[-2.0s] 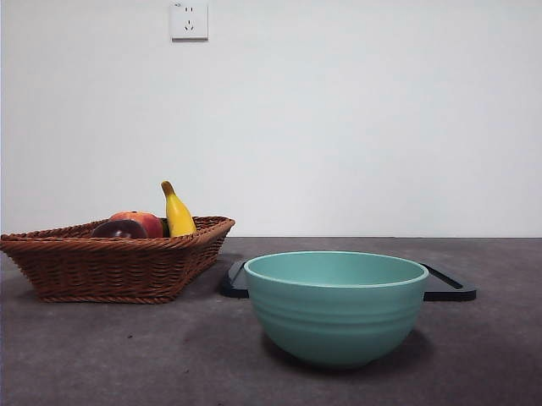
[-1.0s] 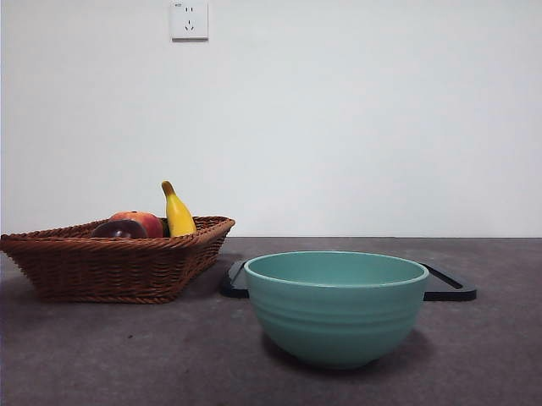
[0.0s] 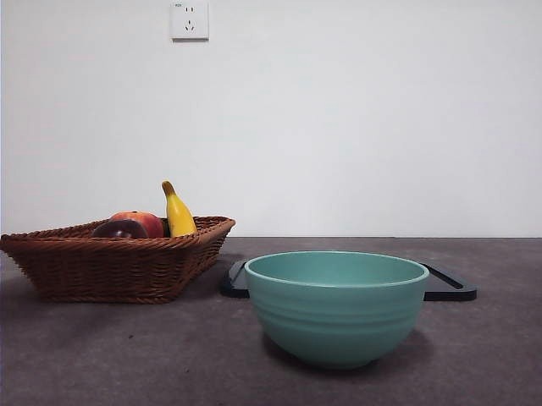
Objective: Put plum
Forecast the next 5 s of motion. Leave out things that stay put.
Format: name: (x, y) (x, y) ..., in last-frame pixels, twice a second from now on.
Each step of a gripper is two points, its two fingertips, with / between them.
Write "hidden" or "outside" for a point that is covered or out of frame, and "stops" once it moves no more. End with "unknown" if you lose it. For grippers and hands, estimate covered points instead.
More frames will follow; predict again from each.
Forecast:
dark purple plum: (119, 248) (119, 248) (119, 248) (119, 248) (119, 248) (145, 150) (250, 134) (324, 219) (338, 283) (339, 295) (341, 296)
left gripper: outside (47, 113)/(115, 86) (73, 173)/(139, 159) (92, 243)/(155, 238) (99, 252)/(147, 250) (120, 152)/(174, 148) (217, 139)/(285, 122) (294, 219)/(364, 218) (310, 279)/(378, 290) (314, 272)/(379, 285) (290, 138)/(346, 121)

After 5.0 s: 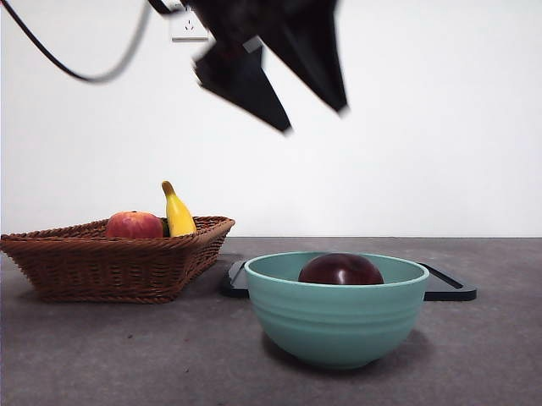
dark purple plum: (341, 296) (341, 296) (341, 296) (341, 296) (341, 296) (339, 295) (323, 272) (328, 190) (333, 232) (337, 248) (337, 248)
teal bowl: (336, 308) (336, 308) (336, 308) (336, 308) (336, 308) (334, 307) (319, 284) (325, 198) (330, 238) (334, 255) (334, 255)
left gripper: (288, 130)/(344, 111) (140, 21)/(183, 0) (88, 105)/(124, 11) (91, 103)/(127, 10) (92, 103)/(127, 10) (94, 102)/(129, 10) (98, 101)/(132, 9) stops
right gripper: outside outside outside (479, 42)/(530, 104) (385, 217)/(438, 237) (367, 272)/(405, 278) (364, 261)/(377, 262) (367, 183)/(377, 184) (366, 223)/(374, 224) (365, 225)/(384, 233) (386, 88)/(412, 99)

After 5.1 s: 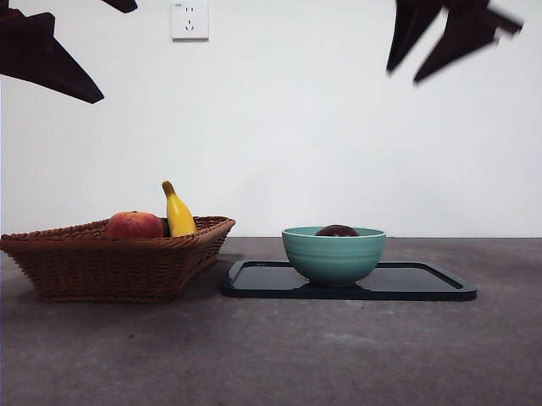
dark purple plum: (337, 248) (337, 248) (337, 248) (337, 248) (337, 248) (337, 248) (337, 248) (337, 248) (337, 248) (338, 248) (333, 207)
left gripper: (100, 100)/(134, 9) (100, 100)/(134, 9) (100, 100)/(134, 9) (102, 99)/(135, 9) (180, 49)/(220, 0) (278, 110)/(323, 77) (304, 193)/(349, 181) (315, 235)/(359, 232) (320, 244)/(364, 242) (325, 246)/(365, 245) (318, 204)/(356, 202)
right gripper: (389, 71)/(416, 82) (478, 16)/(506, 38) (511, 1)/(534, 20) (514, 0)/(536, 18) stops

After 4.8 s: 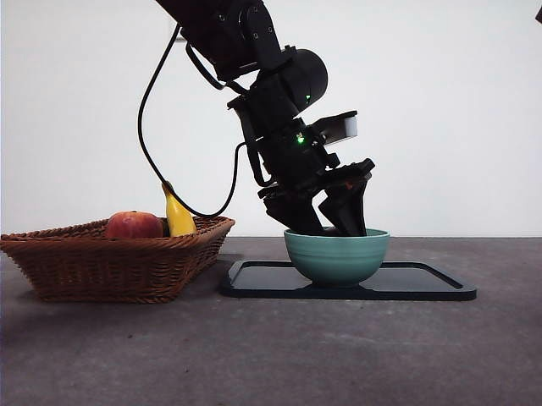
dark purple plum: (340, 249) (320, 136) (194, 4) (126, 101) (118, 215) (119, 246) stops
left gripper: (327, 246)/(362, 246) (301, 131)/(342, 125) (169, 4)/(213, 4) (99, 97)/(150, 92) (98, 206)/(143, 206) (104, 238)/(147, 240) (104, 237)/(151, 237) (101, 163)/(151, 149) (84, 95)/(127, 33) (68, 81)/(105, 3) (64, 79)/(100, 0)
right gripper: (516, 0)/(538, 19) (516, 0)/(538, 20) (516, 0)/(538, 20) (516, 0)/(538, 20) (516, 0)/(538, 20) (516, 0)/(538, 20) (516, 0)/(538, 20) (512, 0)/(535, 19) (507, 0)/(530, 16) (506, 0)/(529, 15) (464, 44)/(499, 69)

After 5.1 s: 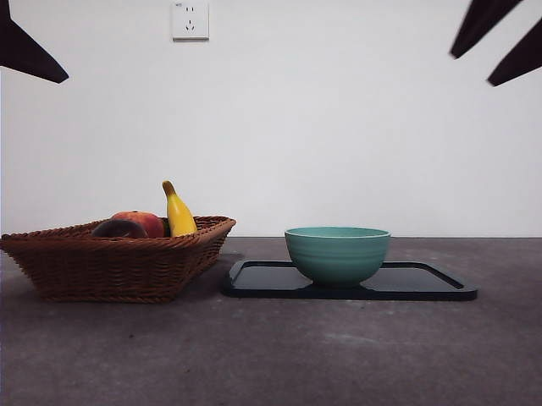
teal bowl: (337, 255) (337, 255) (337, 255) (335, 255) (350, 129) (350, 99) (341, 258) (338, 303) (342, 310) stops
right gripper: (453, 56)/(491, 84) (382, 149)/(420, 162) (362, 231)/(398, 240) (373, 243)/(381, 244) (390, 117)/(401, 120) (398, 81)/(417, 87) (381, 233)/(399, 234) (379, 281)/(396, 277) (367, 285)/(412, 280) (395, 139)/(436, 151) (451, 35)/(484, 71)

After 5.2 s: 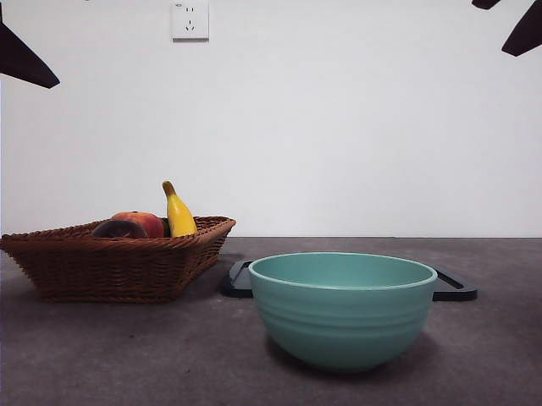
left gripper: (56, 85)/(91, 0) (58, 78)/(89, 7) (70, 50)/(76, 40) (70, 48)/(76, 40) (69, 47)/(75, 39) outside outside outside outside outside outside
right gripper: (478, 6)/(507, 53) (480, 10)/(505, 49) (486, 24)/(495, 34) (477, 20)/(486, 29) stops

